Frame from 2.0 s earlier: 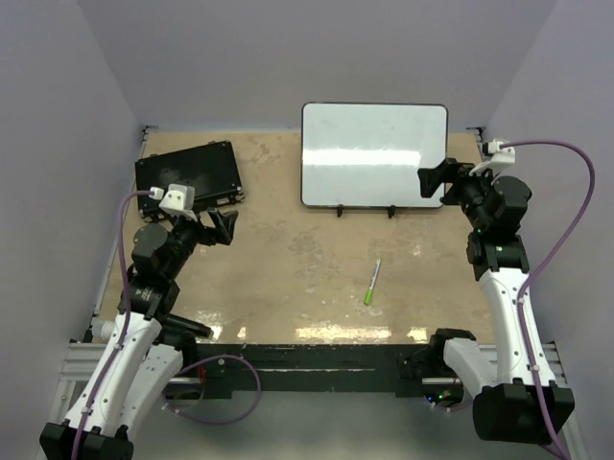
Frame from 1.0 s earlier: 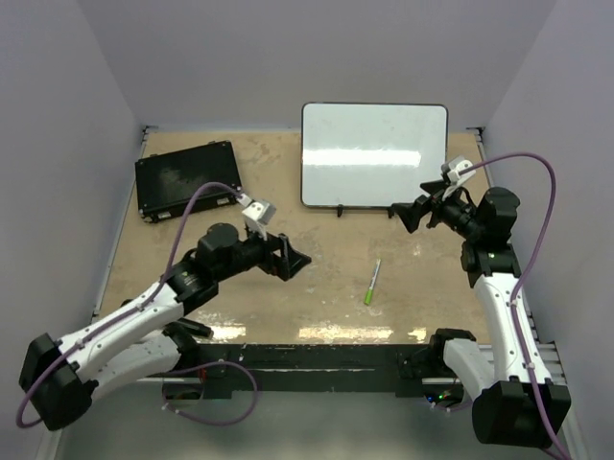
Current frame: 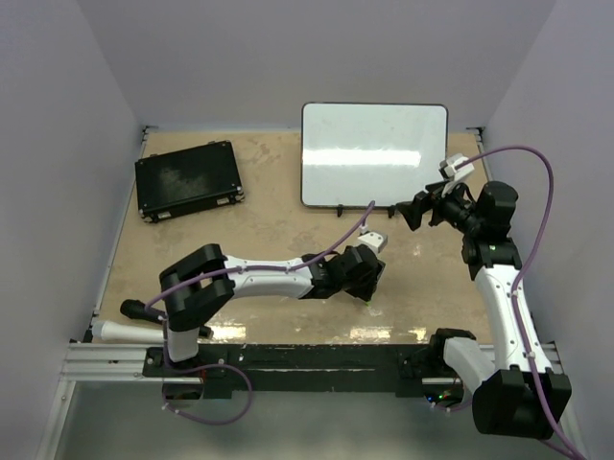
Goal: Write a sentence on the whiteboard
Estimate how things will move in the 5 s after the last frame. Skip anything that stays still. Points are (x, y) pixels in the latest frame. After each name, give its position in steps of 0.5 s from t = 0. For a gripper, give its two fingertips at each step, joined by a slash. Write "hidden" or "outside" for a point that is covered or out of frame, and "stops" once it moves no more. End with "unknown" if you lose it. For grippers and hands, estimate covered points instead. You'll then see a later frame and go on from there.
green marker cap: (368, 297) hidden hidden hidden hidden hidden hidden hidden hidden hidden (348, 247)
robot's left gripper: (358, 279)/(375, 288) (365, 287)/(372, 291) (364, 292)/(372, 296) (358, 290)/(364, 294) (355, 286)/(358, 289) (341, 284)/(344, 287) (332, 271)/(335, 274) (338, 254)/(340, 258) (341, 247)/(343, 250) (346, 243)/(348, 246) (342, 237)/(349, 247)
robot's right gripper: (398, 203)/(427, 186) (398, 203)/(427, 186) (398, 204)/(427, 187) (397, 205)/(425, 189) (393, 208)/(419, 192) (391, 211)/(416, 194) (376, 227)/(392, 209) (364, 233)/(374, 222) (359, 236)/(364, 231) stops

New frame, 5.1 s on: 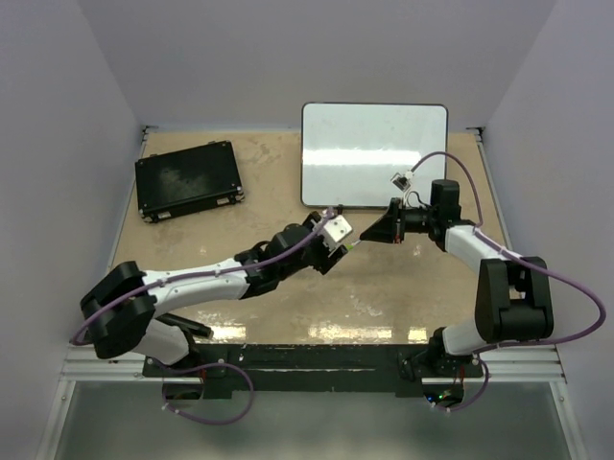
robot's left gripper: (325, 229)/(341, 250) (339, 239)/(351, 265) (355, 249)/(356, 250) (352, 248)/(352, 250) (351, 248)/(352, 252) (310, 217)/(329, 247) (335, 241)/(344, 270) (347, 242)/(351, 254) (346, 246)/(347, 251) (348, 242)/(350, 248) (346, 247)/(348, 252)

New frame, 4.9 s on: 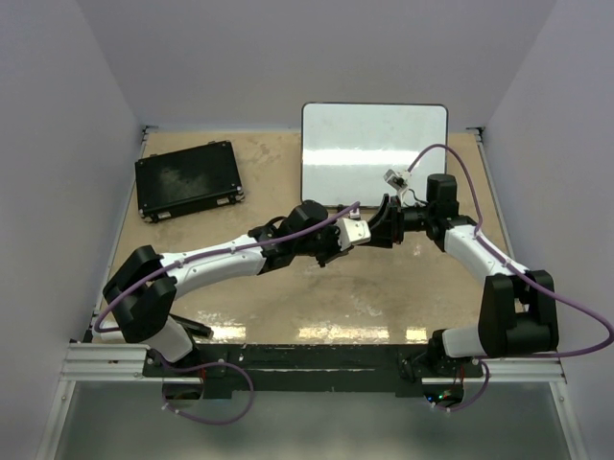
white marker pen: hidden hidden hidden hidden hidden hidden hidden (372, 228) (383, 220) (390, 217) (391, 217)
robot's left gripper: (346, 247)/(348, 252) (346, 246)/(348, 252) (346, 245)/(347, 251) (344, 245)/(346, 250) (345, 246)/(346, 251) (346, 245)/(347, 250) (347, 243)/(348, 248) (320, 254)/(321, 259) (258, 239)/(263, 240) (243, 246)/(248, 246) (230, 251)/(243, 250)
robot's right gripper: (356, 241)/(355, 235) (356, 240)/(355, 236) (356, 240)/(355, 236) (355, 244)/(355, 240) (355, 242)/(354, 238) (355, 238)/(355, 237) (357, 237)/(357, 236) (374, 224)/(374, 222) (383, 218)/(384, 216) (391, 215)/(392, 212) (392, 214)/(393, 212)

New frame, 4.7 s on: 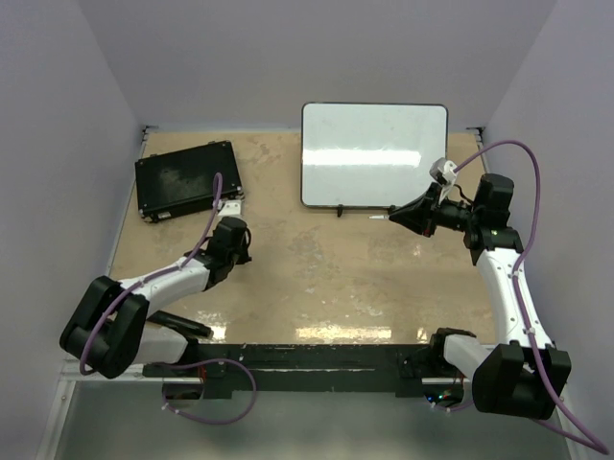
white marker pen: (391, 217) (391, 217) (391, 219) (388, 229) (385, 236) (385, 234) (385, 233) (386, 233) (386, 232) (386, 229) (397, 222)
robot's left gripper: (239, 248)/(244, 248) (228, 251)/(243, 249) (226, 224)/(258, 222) (320, 235)/(333, 271) (364, 218)/(372, 250) (373, 223)/(377, 239) (378, 230)/(379, 233) (379, 230)/(380, 232) (380, 230)/(380, 231) (378, 215)/(385, 243) (294, 173)/(323, 202)
robot's right gripper: (391, 215)/(392, 212) (392, 215)/(393, 212) (391, 217)/(393, 214) (388, 229)/(389, 226) (386, 232)/(386, 229) (385, 231)/(386, 228) (385, 230)/(385, 227) (384, 232)/(385, 228) (383, 232)/(385, 228) (384, 230)/(384, 228) (396, 223)/(398, 221)

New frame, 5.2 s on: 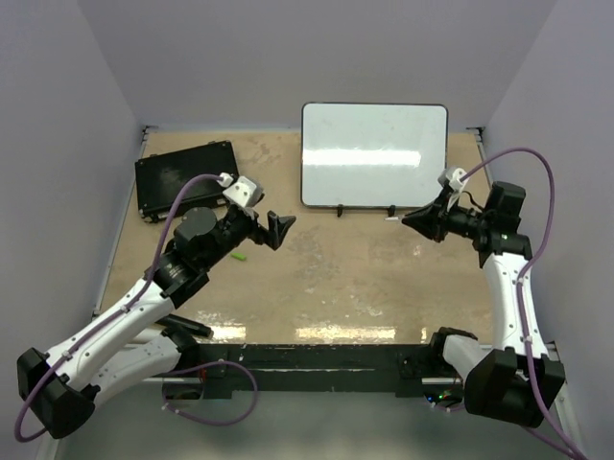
white marker pen: (406, 218) (412, 216) (421, 214) stops
robot's left gripper: (265, 195)/(295, 216) (261, 208)/(290, 227) (272, 197)/(301, 207) (267, 196)/(295, 205) (262, 198)/(288, 209) (264, 202)/(289, 214) (262, 188)/(286, 197) (267, 160)/(287, 165) (286, 162)/(299, 165) (303, 158)/(309, 159) (320, 153)/(320, 153)
robot's right gripper: (404, 218)/(405, 216) (410, 215)/(412, 213) (419, 214)/(421, 211) (419, 220)/(422, 217) (425, 214)/(428, 211) (424, 211)/(425, 209) stops

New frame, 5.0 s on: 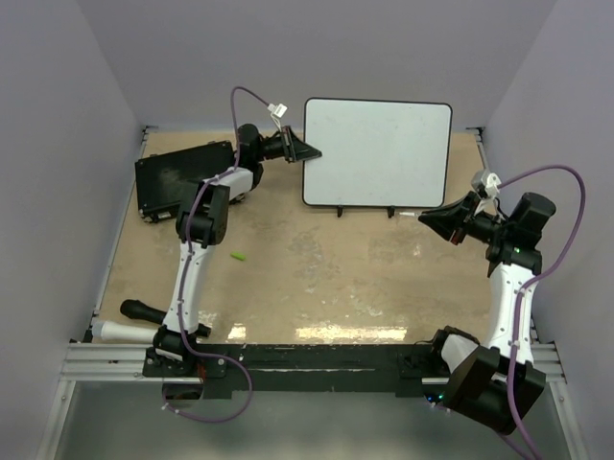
white marker pen: (421, 215) (420, 216) (418, 219) (413, 225) (401, 225) (385, 223) (374, 225) (374, 224) (374, 226) (373, 229) (366, 239)
black-framed whiteboard: (376, 153) (372, 144) (366, 137) (366, 213) (365, 236) (365, 237) (367, 238) (371, 238) (372, 240) stops
wire easel stand: (366, 197) (366, 197) (366, 194) (366, 174) (366, 169) stops
robot's left gripper: (320, 153)/(320, 153) (318, 139)/(319, 139) (314, 132)/(314, 132) (315, 222)/(316, 223) (307, 247)/(308, 247) (313, 247)/(313, 247) (316, 249)/(316, 249) (324, 251)/(324, 251) (324, 253)/(325, 253) stops
robot's right gripper: (421, 215)/(422, 212) (420, 216)/(422, 213) (419, 219)/(421, 216) (416, 221)/(417, 217) (397, 232)/(398, 229) (382, 223)/(382, 219) (373, 226)/(374, 223) (374, 224)/(375, 220) (373, 227)/(374, 223) (373, 229)/(374, 225) (364, 240)/(365, 236)

